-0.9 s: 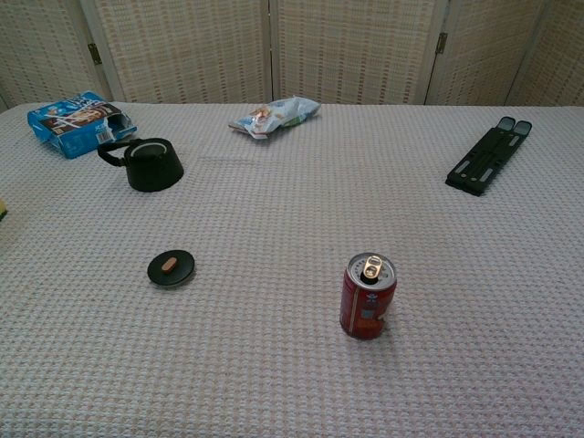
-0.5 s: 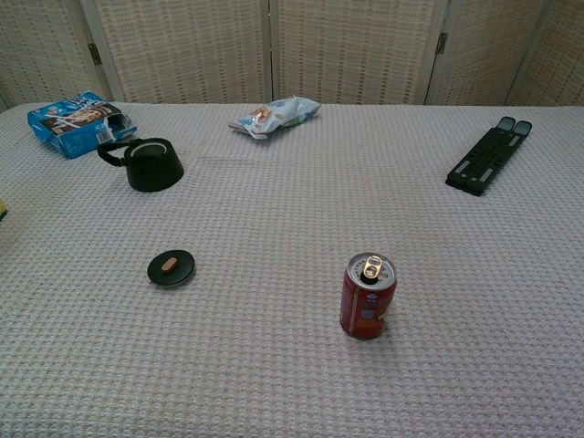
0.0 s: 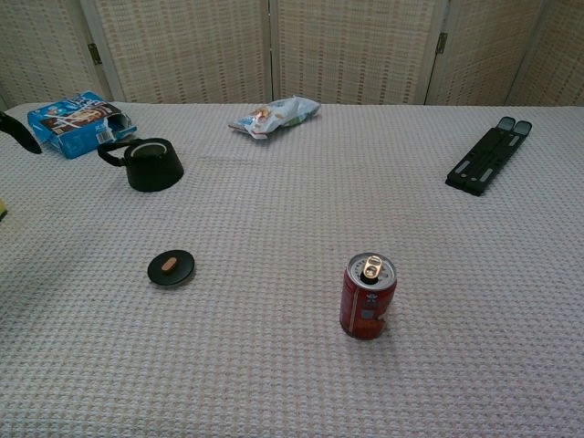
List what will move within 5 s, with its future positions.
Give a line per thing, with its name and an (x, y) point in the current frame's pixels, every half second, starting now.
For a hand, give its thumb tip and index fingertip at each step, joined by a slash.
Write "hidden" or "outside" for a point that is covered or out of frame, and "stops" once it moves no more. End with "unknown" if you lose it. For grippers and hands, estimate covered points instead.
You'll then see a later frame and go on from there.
black teapot lid with brown knob: (171, 267) (171, 267) (171, 267) (172, 266) (174, 268) (172, 270) (174, 258) (181, 184) (176, 138) (163, 133) (153, 137)
five-fingered robot hand: (0, 203)/(39, 151) (71, 251)/(124, 207) (127, 277)/(187, 234) (150, 283)/(205, 246) (151, 285)/(200, 253) (151, 285)/(195, 255) (156, 274)/(197, 245) (162, 197)/(202, 169) (162, 151)/(192, 124) (152, 144)/(176, 120) (142, 148)/(166, 124)

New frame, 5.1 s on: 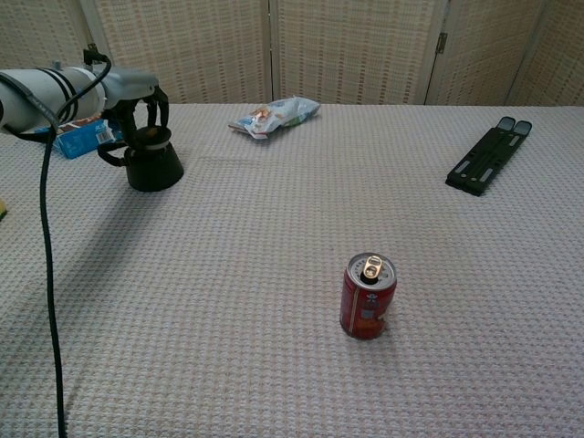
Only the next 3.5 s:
five-fingered robot hand: (140, 149)/(164, 125) (143, 150)/(175, 113) (150, 143)/(186, 98) (154, 146)/(182, 113) (171, 152)/(182, 123) (176, 149)/(180, 122) (154, 121)/(157, 89) (101, 103)/(108, 61)

